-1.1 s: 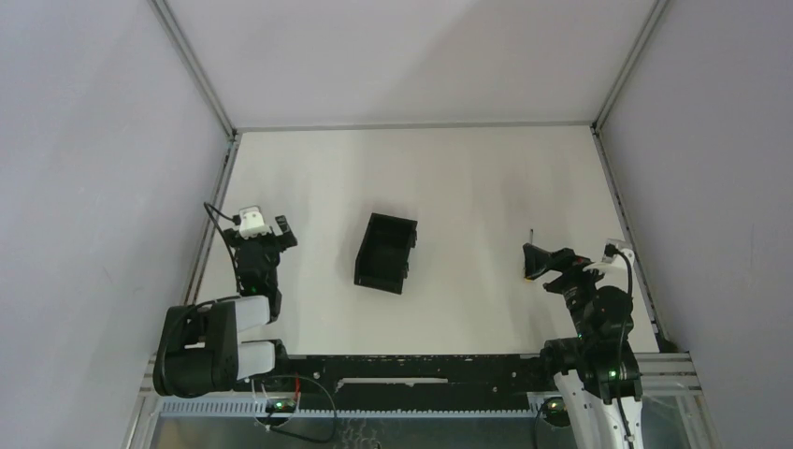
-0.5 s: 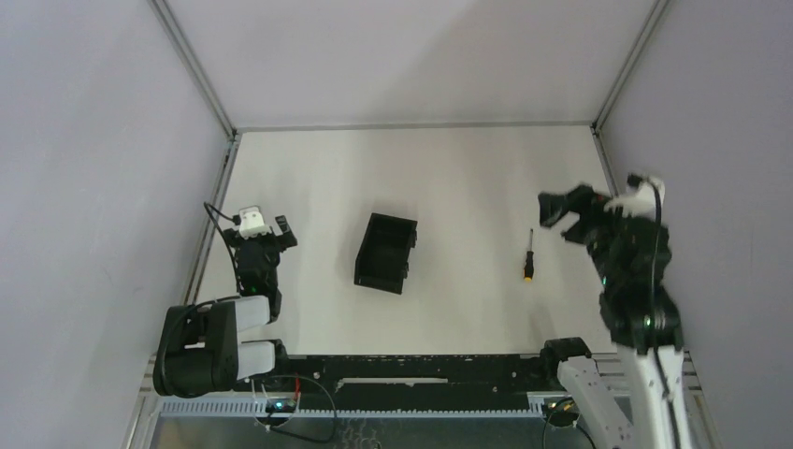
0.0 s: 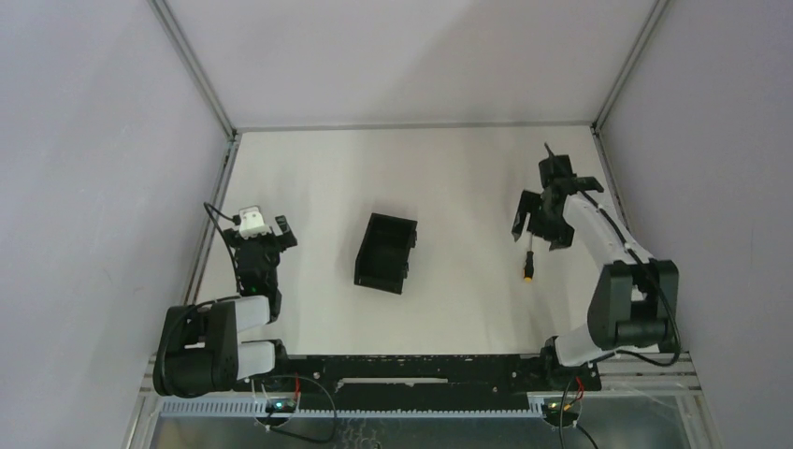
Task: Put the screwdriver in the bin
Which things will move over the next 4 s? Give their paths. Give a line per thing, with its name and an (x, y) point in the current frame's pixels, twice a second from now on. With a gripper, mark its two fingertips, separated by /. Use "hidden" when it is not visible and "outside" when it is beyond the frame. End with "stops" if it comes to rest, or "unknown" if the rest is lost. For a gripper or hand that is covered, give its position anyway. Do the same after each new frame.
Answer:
black and yellow screwdriver: (529, 256) (528, 254) (539, 221) (506, 211) (405, 231) (383, 248) (384, 255) stops
right gripper: (515, 239)/(551, 248) (522, 264)/(532, 265) (531, 232)/(543, 235) (500, 223)/(511, 223) (402, 243)/(414, 240) (380, 258)/(392, 255) (379, 256)/(395, 255) (396, 246)/(423, 244) (460, 260)/(484, 262)

